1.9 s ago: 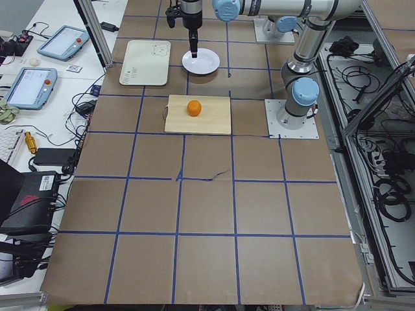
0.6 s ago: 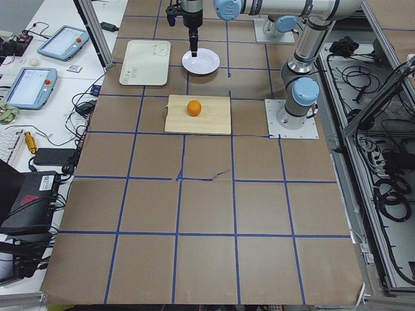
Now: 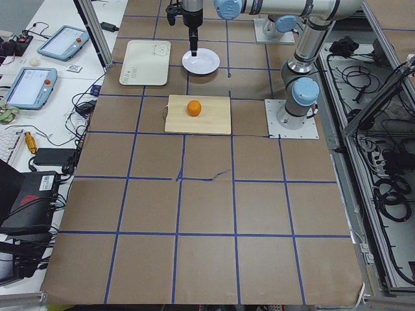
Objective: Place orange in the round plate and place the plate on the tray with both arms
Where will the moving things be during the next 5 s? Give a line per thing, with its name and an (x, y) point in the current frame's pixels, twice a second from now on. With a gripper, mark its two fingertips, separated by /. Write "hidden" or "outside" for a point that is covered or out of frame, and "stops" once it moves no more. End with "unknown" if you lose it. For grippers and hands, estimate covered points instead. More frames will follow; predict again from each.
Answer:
orange: (194, 108) (194, 108) (194, 108) (194, 108) (194, 108) (194, 108) (194, 108) (194, 109) (195, 109) (186, 90) (182, 69)
robot's left gripper: (194, 57)/(194, 43) (194, 57)/(193, 43) (193, 61)/(192, 48) (194, 85)/(190, 71) (199, 100)/(194, 87) (200, 109)/(196, 96) (198, 113)/(193, 100) (198, 114)/(193, 101) (198, 114)/(193, 104) (189, 106)/(185, 95) (184, 76)/(179, 66)

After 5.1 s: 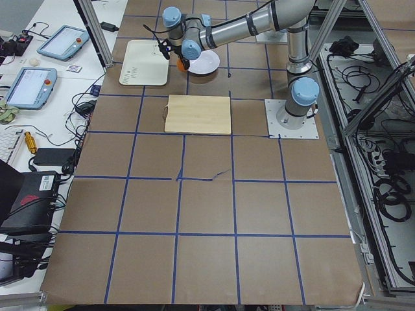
orange: (184, 64) (192, 59) (200, 55) (200, 55) (200, 55) (200, 56) (200, 56) (200, 57) stops
robot's left gripper: (186, 71)/(181, 61) (198, 58)/(192, 50) (198, 60)/(191, 50) (185, 67)/(180, 57) (174, 75)/(171, 64) (173, 77)/(170, 66) (173, 85)/(171, 75) (174, 85)/(172, 74) (175, 82)/(173, 70) stops
robot's right gripper: outside outside outside outside (184, 22)/(185, 16) (192, 41)/(193, 34) (198, 49)/(199, 43) (201, 54)/(202, 48) (202, 56)/(204, 50) (201, 58)/(203, 52) (201, 59)/(203, 55)

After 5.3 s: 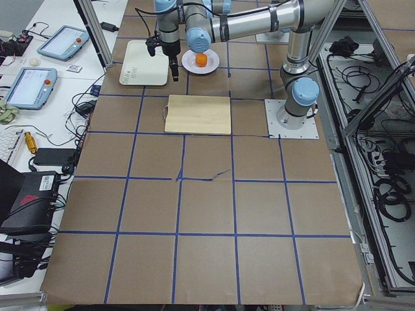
orange: (202, 60) (193, 61) (185, 61) (171, 61) (157, 61) (147, 61) stops
round white plate: (201, 61) (194, 60) (187, 59) (175, 58) (161, 58) (151, 59) stops
robot's right gripper: (201, 58)/(202, 56) (199, 56)/(200, 55) (189, 49)/(189, 48) (172, 41)/(172, 41) (155, 47)/(155, 47) (153, 51)/(153, 51) (152, 50)/(153, 50) (146, 36)/(150, 31) (159, 11)/(160, 2) outside outside

